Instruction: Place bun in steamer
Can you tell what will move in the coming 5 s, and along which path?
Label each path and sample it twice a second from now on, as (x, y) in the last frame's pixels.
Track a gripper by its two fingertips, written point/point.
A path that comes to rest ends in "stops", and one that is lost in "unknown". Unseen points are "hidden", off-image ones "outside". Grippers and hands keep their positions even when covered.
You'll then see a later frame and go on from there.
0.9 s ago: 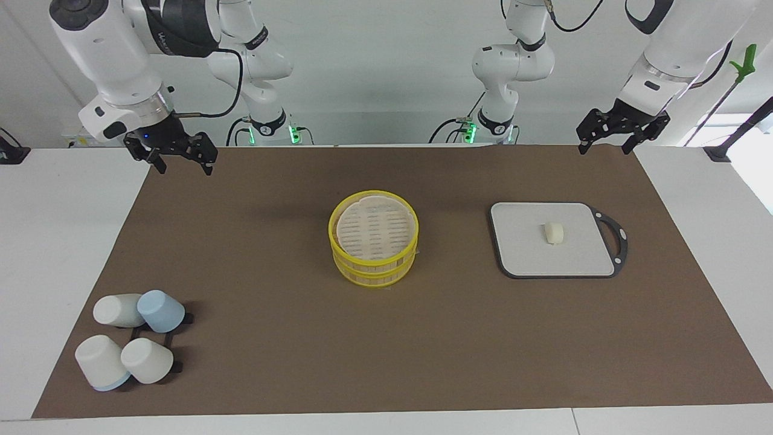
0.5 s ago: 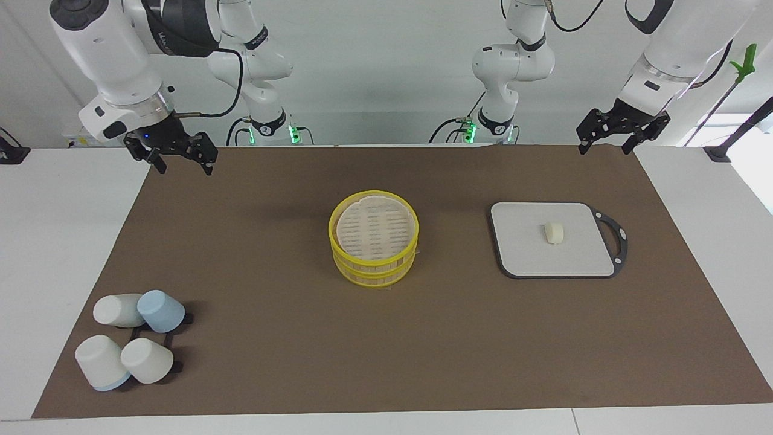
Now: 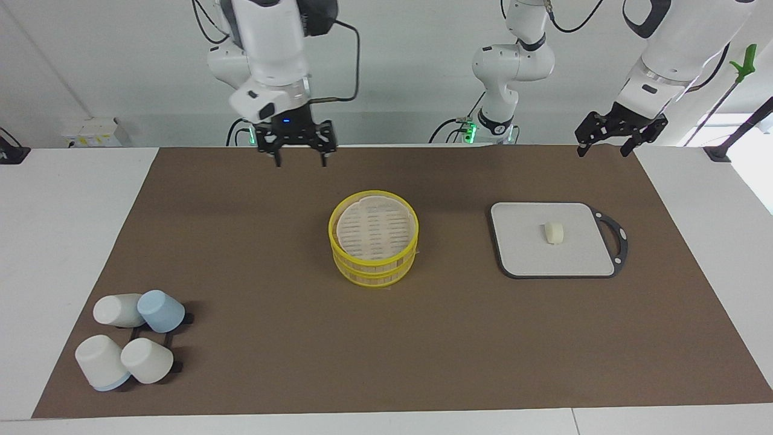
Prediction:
yellow steamer lid tier with white liner: (374, 231) (374, 231) (374, 231) (374, 231) (360, 227) (306, 214) (257, 207) (230, 208) (226, 210) (235, 213) (310, 214)
small white bun: (553, 233) (553, 233) (553, 233) (553, 233) (549, 228) (538, 208) (473, 205) (389, 226) (379, 237) stops
left gripper: (278, 166)/(325, 166) (377, 212)/(418, 211) (402, 228)/(438, 226) (407, 235)/(430, 233) (401, 230)/(407, 229) (354, 216)/(360, 214) (308, 206)/(314, 205) (283, 207)/(289, 206) (278, 209)/(284, 208) (287, 209)/(293, 208) (359, 208)/(365, 207)
right gripper: (581, 156)/(624, 156) (550, 202)/(586, 202) (537, 229)/(571, 231) (540, 236)/(565, 236) (540, 231)/(557, 230) (529, 211)/(546, 208) (464, 207)/(481, 203) (380, 227)/(397, 224) (371, 238)/(388, 236) (384, 228)/(421, 222) (511, 191)/(550, 182)

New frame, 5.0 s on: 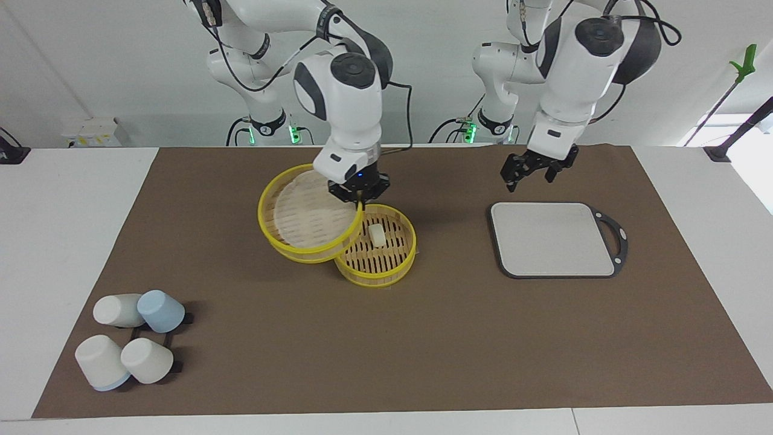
yellow steamer lid tier with white liner: (310, 214) (373, 221) (372, 229) stops
left gripper: (359, 208)/(365, 207) (414, 218)/(420, 216) (412, 228)/(418, 226) (413, 229)/(420, 228) (381, 227)/(403, 227) (340, 224)/(381, 226) (269, 201)/(315, 203) (212, 184)/(259, 186) (198, 172)/(245, 174) (170, 177)/(217, 179) (169, 178)/(216, 180)
right gripper: (511, 191)/(550, 182) (558, 174)/(598, 170) (563, 162)/(604, 160) (567, 168)/(607, 166) (569, 168)/(609, 166) stops

